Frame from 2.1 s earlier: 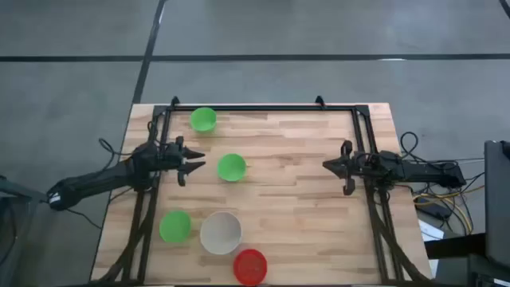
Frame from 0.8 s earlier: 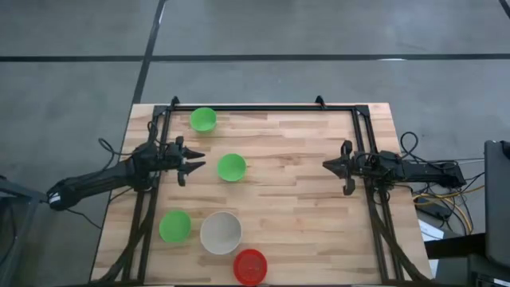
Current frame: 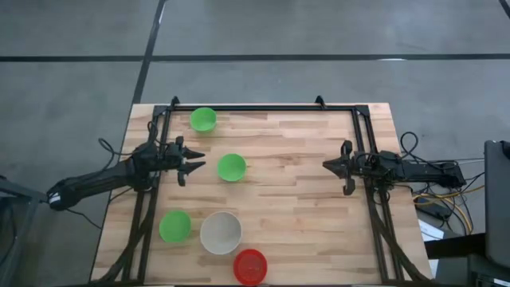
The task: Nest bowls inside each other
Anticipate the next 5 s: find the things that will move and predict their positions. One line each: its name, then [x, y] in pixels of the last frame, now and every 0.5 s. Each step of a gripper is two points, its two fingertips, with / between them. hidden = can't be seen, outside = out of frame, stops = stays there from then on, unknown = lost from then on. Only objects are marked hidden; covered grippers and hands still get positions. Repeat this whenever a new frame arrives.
left gripper: [205, 155]/[206, 163] [205, 155]/[206, 163] [205, 155]/[206, 163] [205, 155]/[206, 163] [205, 155]/[206, 163] [205, 155]/[206, 163] [203, 154]/[204, 161] [201, 152]/[202, 159] [194, 143]/[196, 150] [193, 137]/[196, 144] [195, 133]/[199, 138]

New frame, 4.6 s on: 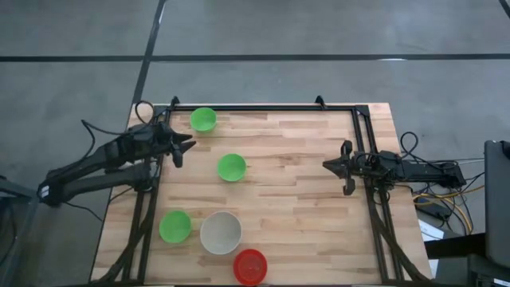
left gripper: [193, 136]/[196, 143] [195, 132]/[200, 137] [197, 126]/[202, 130] [195, 120]/[201, 123] [193, 117]/[199, 120] [193, 118]/[199, 120] [192, 118]/[199, 120] [192, 119]/[199, 121] [193, 122]/[200, 124] [194, 124]/[200, 126] [194, 125]/[201, 128]

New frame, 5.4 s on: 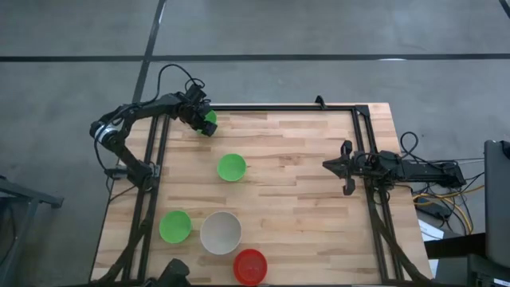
green bowl: [204, 122] [202, 123] [200, 124] [201, 122] [202, 119] [203, 116] [203, 116] [202, 121] [203, 127] [204, 136] [206, 149]
left gripper: [194, 125]/[201, 128] [196, 126]/[200, 128] [197, 127]/[199, 128] [197, 124]/[200, 125] [198, 121]/[200, 122] [198, 119]/[201, 120] [198, 120]/[201, 121] [199, 125]/[200, 127] [201, 133]/[202, 134] [204, 144]/[205, 145] [206, 156]/[207, 158]

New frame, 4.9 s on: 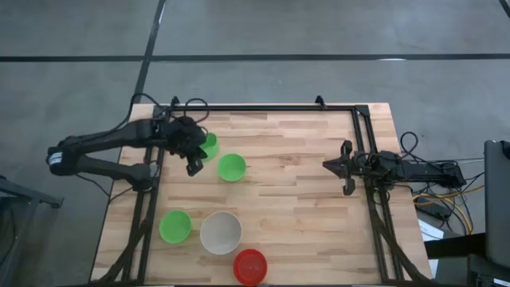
green bowl: [206, 147] [207, 156] [214, 167] [217, 178] [216, 194] [217, 211] [218, 219] [220, 222] [221, 225] [220, 230] [222, 234]
left gripper: [206, 154]/[206, 156] [207, 164]/[208, 166] [213, 175]/[214, 178] [215, 187]/[215, 190] [210, 205]/[210, 207] [209, 222]/[208, 224] [211, 230]/[210, 233] [213, 233]/[211, 236] [214, 237]/[213, 239] [214, 243]/[212, 245] [216, 243]/[212, 249]

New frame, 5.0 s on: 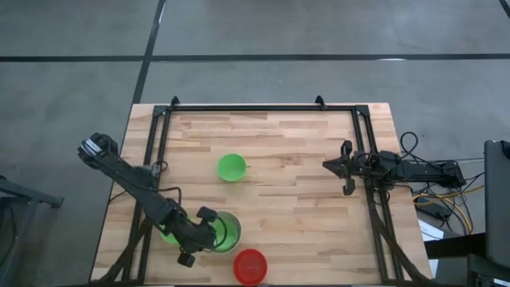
left gripper: [216, 243]/[212, 249] [218, 238]/[214, 245] [214, 224]/[212, 231] [209, 214]/[207, 222] [204, 202]/[203, 210] [199, 195]/[198, 203] [192, 196]/[192, 203] [183, 199]/[181, 205] [177, 204]/[172, 209] [171, 212]/[164, 216] [174, 219]/[165, 223]

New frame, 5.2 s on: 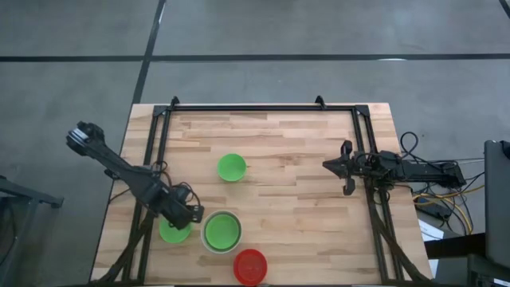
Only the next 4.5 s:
green bowl: [175, 226] [175, 226] [175, 226] [175, 226] [175, 226] [175, 226] [175, 226] [176, 225] [180, 215] [185, 205]
left gripper: [176, 222]/[168, 226] [180, 224]/[172, 229] [183, 226]/[176, 231] [186, 227]/[178, 232] [187, 228]/[181, 232] [187, 228]/[182, 232] [185, 230]/[182, 231] [186, 228]/[183, 230] [189, 219]/[187, 221] [193, 211]/[191, 212]

